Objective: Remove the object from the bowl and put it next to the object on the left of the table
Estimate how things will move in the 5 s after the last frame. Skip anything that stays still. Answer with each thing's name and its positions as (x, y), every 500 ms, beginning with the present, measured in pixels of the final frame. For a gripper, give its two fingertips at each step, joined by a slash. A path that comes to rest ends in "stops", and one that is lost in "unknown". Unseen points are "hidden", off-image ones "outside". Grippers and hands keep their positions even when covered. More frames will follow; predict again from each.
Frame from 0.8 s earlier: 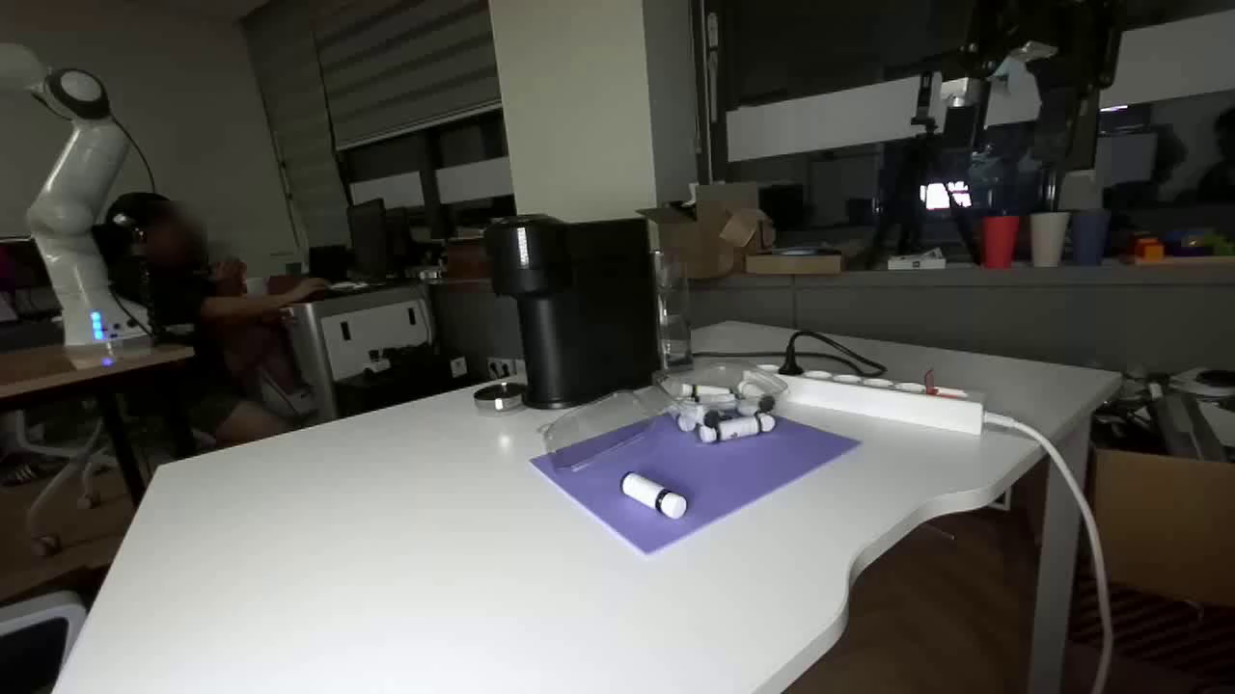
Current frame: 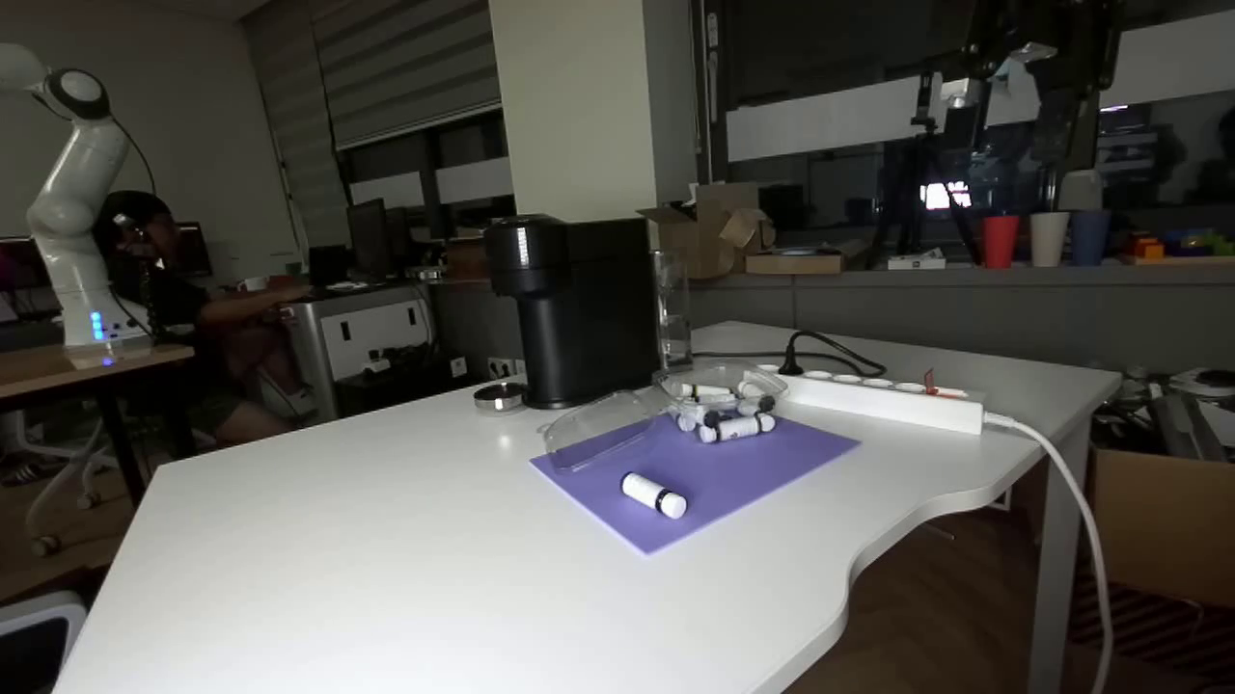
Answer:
gripper: (1041, 156)/(963, 148) (955, 170)/(919, 177) (843, 211)/(812, 220) (801, 234)/(758, 238) (801, 233)/(757, 236) (797, 246)/(756, 250) (767, 281)/(726, 289) (746, 315)/(704, 326) (747, 347)/(704, 362) (744, 368)/(701, 385) (737, 376)/(696, 395)

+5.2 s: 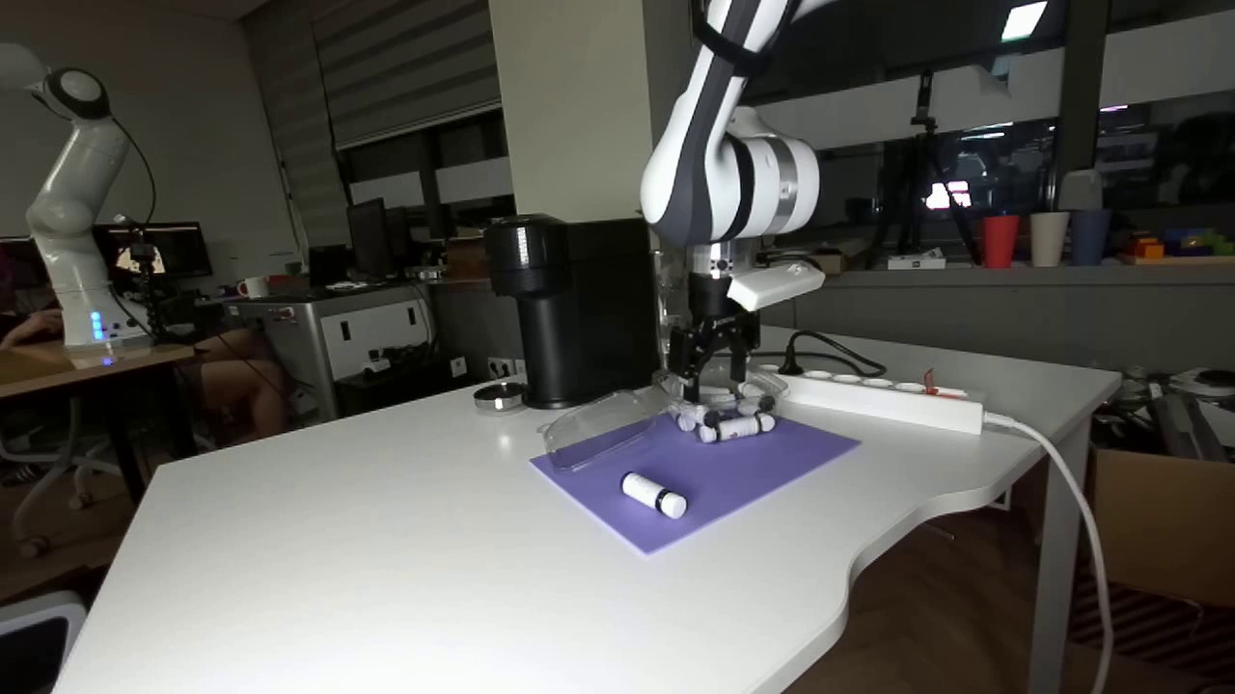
white marker with black bands: (710, 395) (709, 396) (709, 397) (707, 389) (703, 360) (699, 346) (708, 371) (716, 397) (715, 421) (705, 444) (693, 461)
gripper: (735, 379)/(694, 399) (732, 389)/(691, 409) (724, 391)/(696, 406) (725, 398)/(712, 404) (706, 347)/(694, 352) (715, 348)/(703, 351) (730, 389)/(718, 392) (728, 407)/(717, 411) (729, 414)/(717, 418) (716, 442)/(704, 447) (703, 458)/(691, 463)

